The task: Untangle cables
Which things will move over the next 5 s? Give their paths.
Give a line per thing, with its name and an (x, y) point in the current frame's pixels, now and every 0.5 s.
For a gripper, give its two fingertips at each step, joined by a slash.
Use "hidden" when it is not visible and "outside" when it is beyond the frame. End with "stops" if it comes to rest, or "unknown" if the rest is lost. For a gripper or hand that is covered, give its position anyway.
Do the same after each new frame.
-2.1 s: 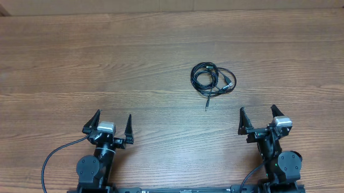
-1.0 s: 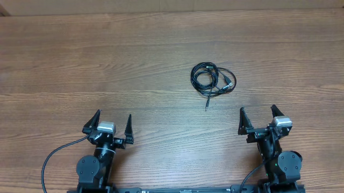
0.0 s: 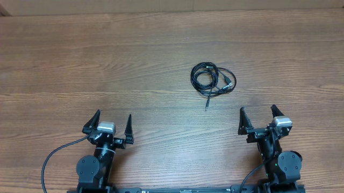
robot's left gripper: (100, 112)/(129, 116) (100, 112)/(129, 116) (100, 112)/(129, 116) (101, 119)/(130, 124) (106, 125)/(134, 131) (111, 121)/(137, 126) (115, 121)/(139, 124) (115, 119)/(140, 123) (115, 118)/(139, 122) stops

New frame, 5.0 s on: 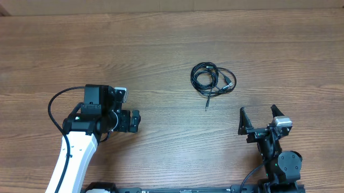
robot's left gripper: (114, 117)/(139, 120) (114, 117)/(139, 120) (114, 116)/(139, 119) (114, 113)/(139, 116) (114, 113)/(139, 115) (115, 112)/(140, 115) (127, 112)/(152, 119) (130, 111)/(155, 119) stops

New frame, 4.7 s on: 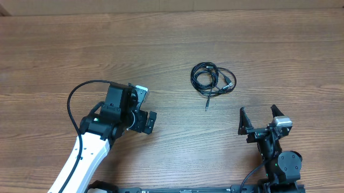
robot's left gripper: (130, 111)/(155, 119) (130, 111)/(155, 119) (130, 111)/(155, 119) (130, 111)/(155, 119) (130, 111)/(155, 119) (130, 111)/(155, 119) (130, 112)/(154, 120) (130, 112)/(154, 120) (130, 112)/(154, 120) (132, 113)/(155, 120) (144, 108)/(166, 114)

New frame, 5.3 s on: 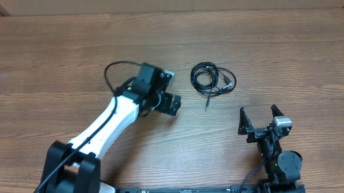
robot's left gripper: (158, 97)/(181, 105) (170, 85)/(193, 90) (179, 74)/(202, 79) (175, 72)/(199, 75) (176, 68)/(200, 70) (180, 70)/(203, 73) (185, 72)/(198, 75) (190, 73)/(196, 75) (193, 73)/(194, 73) (185, 72)/(196, 74) (187, 74)/(193, 75)

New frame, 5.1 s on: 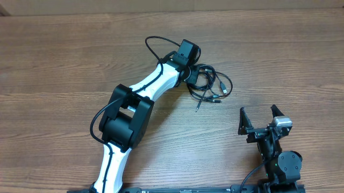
black cable bundle: (207, 84) (204, 89) (196, 100) (198, 113) (204, 120) (207, 124) (208, 130) (207, 137) (206, 135) (206, 131) (206, 124)
robot's left gripper: (190, 74)/(191, 75) (191, 76)/(191, 76) (189, 78)/(189, 78) (187, 98)/(188, 98) (195, 103)/(196, 103) (201, 107)/(201, 107) (203, 108)/(203, 108) (203, 117)/(203, 117) (206, 114)/(206, 115) (212, 114)/(212, 115) (221, 105)/(221, 105)
robot's right gripper: (243, 109)/(271, 106) (243, 109)/(271, 106) (243, 109)/(271, 106) (243, 109)/(271, 106) (243, 109)/(271, 106) (229, 117)/(249, 109) (226, 125)/(247, 115) (219, 120)/(236, 115) (219, 120)/(224, 117) (219, 120)/(224, 117) (222, 119)/(225, 117)

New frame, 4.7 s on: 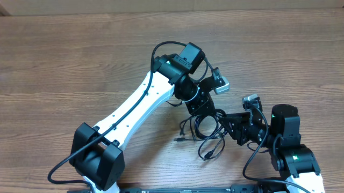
black cable bundle: (205, 130) (206, 120) (206, 111) (205, 110) (203, 121) (206, 122) (209, 123) (210, 121) (206, 118) (199, 114) (203, 117)
robot's left gripper: (215, 113)/(215, 114) (221, 98)/(221, 98) (217, 85)/(217, 85) (210, 90)/(211, 90) (213, 101)/(213, 101) (214, 102)/(214, 102) (217, 105)/(218, 105) (213, 101)/(213, 101) (196, 97)/(197, 97) (192, 98)/(192, 98) (197, 100)/(197, 100)
robot's right gripper: (220, 120)/(225, 117) (222, 119)/(225, 117) (222, 120)/(224, 118) (216, 124)/(230, 115) (218, 122)/(231, 115) (221, 119)/(228, 116) (224, 117)/(225, 117) (226, 117)/(226, 117) (226, 113)/(226, 113) (230, 113)/(240, 114) (227, 114)/(243, 113)

